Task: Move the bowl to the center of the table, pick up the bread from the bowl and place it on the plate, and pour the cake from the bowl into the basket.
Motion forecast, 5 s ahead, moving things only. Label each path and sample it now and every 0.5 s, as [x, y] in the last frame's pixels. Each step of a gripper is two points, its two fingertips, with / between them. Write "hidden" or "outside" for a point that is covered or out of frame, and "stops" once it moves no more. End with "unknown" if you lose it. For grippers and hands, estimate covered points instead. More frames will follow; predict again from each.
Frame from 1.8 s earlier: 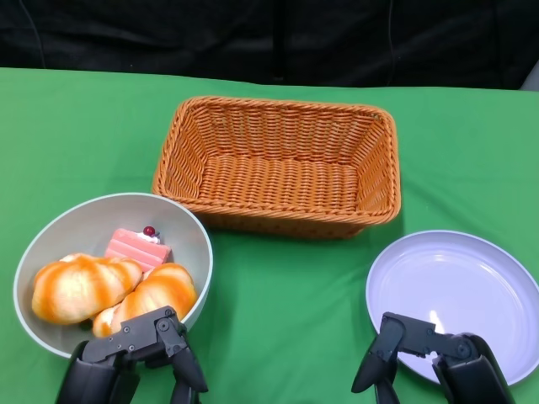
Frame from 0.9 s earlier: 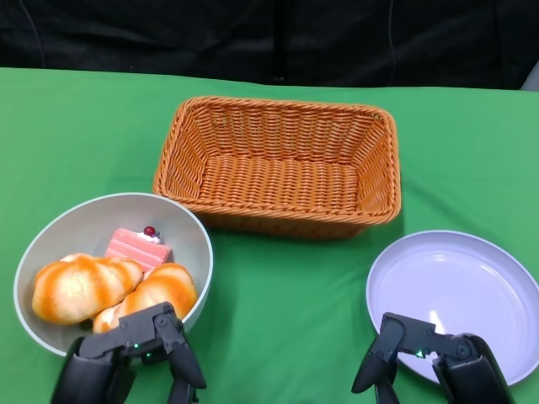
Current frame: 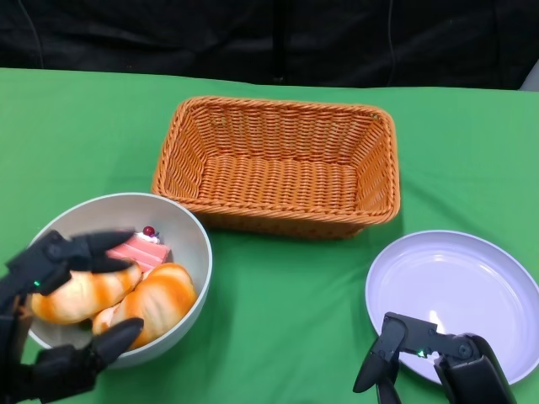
pale grey-blue bowl: [114, 279] [114, 279] [114, 279] [114, 279] [115, 279] [131, 279] [195, 287] [223, 291] [251, 294] [279, 298] [283, 298]
striped bread roll: [84, 288] [84, 288] [84, 288] [84, 288] [85, 288] [99, 290] [162, 299] [190, 303] [218, 307] [246, 311] [248, 312]
ring-shaped bread roll: [147, 307] [147, 307] [147, 307] [147, 307] [147, 307] [164, 306] [232, 314] [262, 317] [292, 321] [322, 324] [324, 324]
salmon-pink cake with cherry: [138, 250] [138, 250] [138, 250] [138, 250] [138, 250] [151, 250] [203, 257] [227, 259] [251, 262] [275, 264] [278, 264]
left gripper: [141, 322]/[132, 235] [88, 290]/[62, 190] [48, 266]/[11, 166] [46, 261]/[17, 200] [56, 250]/[39, 230] [56, 240]/[52, 235] [90, 242]/[109, 247] [122, 247]/[136, 251] [153, 252]/[163, 256] [184, 257]/[190, 261] [174, 259]/[174, 252]
right gripper: [382, 380]/[355, 391] [382, 381]/[356, 391] [383, 382]/[356, 392] [383, 383]/[358, 393] [384, 383]/[358, 393] [384, 383]/[358, 393] [384, 382]/[358, 391] [355, 370]/[330, 351] [327, 357]/[302, 311] [298, 345]/[275, 270] [282, 358]/[250, 280]

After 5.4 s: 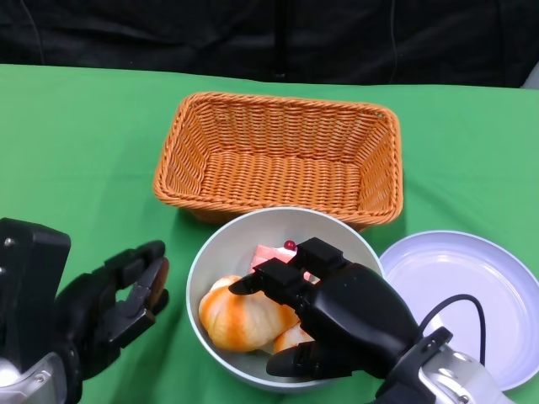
pale grey-blue bowl: [286, 299] [282, 295] [279, 290] stops
striped bread roll: [250, 312] [245, 306] [240, 300] [248, 278] [296, 255] [357, 253] [417, 259] [473, 266] [468, 295] [461, 316] [461, 316]
ring-shaped bread roll: [325, 324] [321, 318] [316, 311] stops
left gripper: [165, 260]/[162, 245] [164, 260]/[158, 241] [163, 261]/[154, 237] [162, 261]/[152, 235] [163, 261]/[152, 233] [166, 263]/[153, 221] [171, 266]/[155, 204] [176, 270]/[157, 189] [175, 273]/[157, 192] stops
right gripper: [269, 368]/[231, 289] [264, 356]/[230, 293] [259, 343]/[229, 298] [265, 322]/[239, 278] [313, 298]/[289, 246] [372, 292]/[349, 240] [428, 296]/[406, 245] [480, 301]/[459, 250] [469, 324]/[454, 250] [446, 323]/[449, 214] [398, 304]/[400, 176]

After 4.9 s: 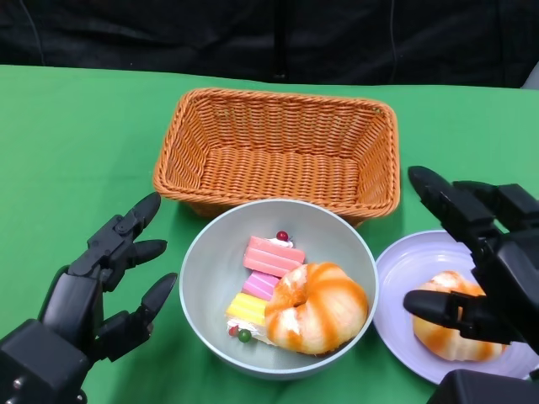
ring-shaped bread roll: [316, 309] [316, 309] [316, 309] [315, 306] [311, 294] [307, 281] [319, 260] [343, 238] [373, 228] [408, 223] [449, 230]
salmon-pink cake with cherry: [275, 256] [275, 256] [275, 256] [276, 256] [282, 256] [289, 256] stops
magenta striped cake: [269, 290] [269, 290] [269, 290] [270, 290] [275, 290] [279, 290] stops
left gripper: [174, 274]/[157, 194] [179, 276]/[162, 195] [183, 277]/[167, 195] [186, 279]/[170, 195] stops
right gripper: [405, 300]/[410, 170] [371, 318]/[361, 200] [337, 336]/[313, 231] [308, 347]/[274, 257] [303, 331]/[278, 266] [298, 315]/[281, 275] [313, 294]/[296, 263] [342, 272]/[321, 240] [371, 262]/[350, 229] [404, 256]/[384, 223] [441, 259]/[423, 227]

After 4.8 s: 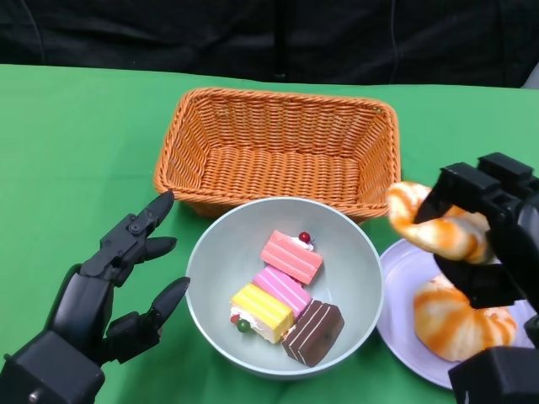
pale grey-blue bowl: [285, 288] [285, 288] [285, 288] [285, 288] [285, 288] [285, 288] [285, 288] [283, 288] [275, 290] [270, 290] [270, 277]
ring-shaped bread roll: [441, 223] [461, 240] [445, 261] [435, 270] [420, 255] [419, 234] stops
salmon-pink cake with cherry: [291, 256] [291, 256] [291, 256] [291, 256] [291, 256] [291, 256] [291, 256] [290, 256] [285, 254] [277, 257] [268, 250]
magenta striped cake: [280, 290] [280, 290] [280, 290] [280, 290] [280, 290] [280, 290] [280, 290] [279, 290] [276, 290] [271, 294] [267, 287]
chocolate striped cake: [312, 333] [312, 333] [312, 333] [312, 333] [312, 333] [312, 333] [312, 333] [311, 333] [309, 332] [307, 331] [312, 315]
left gripper: [188, 279]/[171, 193] [188, 279]/[171, 192] [188, 279]/[171, 193] [188, 279]/[171, 193] [193, 290]/[179, 192] [179, 333]/[209, 229] [177, 367]/[243, 285] [190, 364]/[258, 319] [196, 359]/[239, 339] [202, 364]/[233, 343] [209, 364]/[238, 329]
right gripper: [435, 253]/[416, 221] [451, 268]/[435, 237] [435, 291]/[415, 247] [428, 307]/[403, 241] [414, 322]/[392, 221] [417, 315]/[413, 205] [437, 294]/[431, 224] [455, 304]/[445, 255] [455, 307]/[446, 261] [463, 306]/[444, 276] [460, 314]/[431, 310]

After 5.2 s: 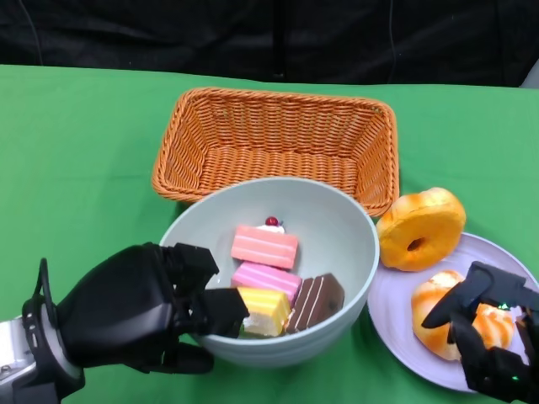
pale grey-blue bowl: [270, 270] [288, 232] [302, 181] [309, 111] [296, 96] [278, 105] [258, 116] [248, 123] [253, 125] [257, 135] [271, 191]
salmon-pink cake with cherry: [265, 245] [281, 218] [290, 201] hidden hidden hidden [317, 186] [317, 186] [317, 186] [317, 186] hidden
magenta striped cake: [266, 282] hidden hidden hidden hidden hidden hidden [296, 169] [296, 169] hidden hidden
left gripper: [211, 362]/[240, 322] [236, 322]/[248, 253] [258, 265]/[252, 181] [277, 182]/[249, 104] [265, 143]/[232, 89] [242, 130]/[216, 99] [218, 125]/[200, 112] [212, 127]/[194, 117] [233, 143]/[205, 115] [246, 195]/[215, 128] [245, 276]/[243, 184]
right gripper: [456, 320]/[424, 325] [421, 348]/[394, 356] [401, 365]/[377, 376] [401, 367]/[377, 379] [401, 367]/[378, 382] [401, 368]/[379, 384] [401, 369]/[379, 385] [401, 369]/[379, 385] [402, 369]/[380, 385] [404, 369]/[381, 384] [406, 365]/[383, 379]

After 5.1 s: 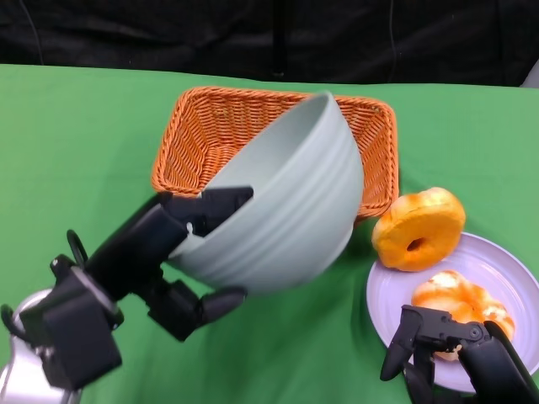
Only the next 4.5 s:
pale grey-blue bowl: [274, 205] [278, 272] [258, 293] [251, 292] [245, 292] [240, 291] stops
left gripper: [244, 294]/[249, 198] [221, 360]/[257, 311] [200, 365]/[236, 343] [196, 378]/[246, 340] [191, 391]/[257, 337] [197, 392]/[269, 323] [235, 342]/[279, 281] [223, 297]/[259, 297] [209, 305]/[235, 314] [202, 322]/[219, 327]
right gripper: [407, 364]/[383, 378] [412, 357]/[387, 369] [412, 353]/[387, 363] [409, 353]/[384, 362] [407, 352]/[381, 361] [404, 351]/[376, 360] [395, 348]/[367, 358] [381, 342]/[354, 350] [367, 340]/[343, 346] [363, 341]/[340, 348]

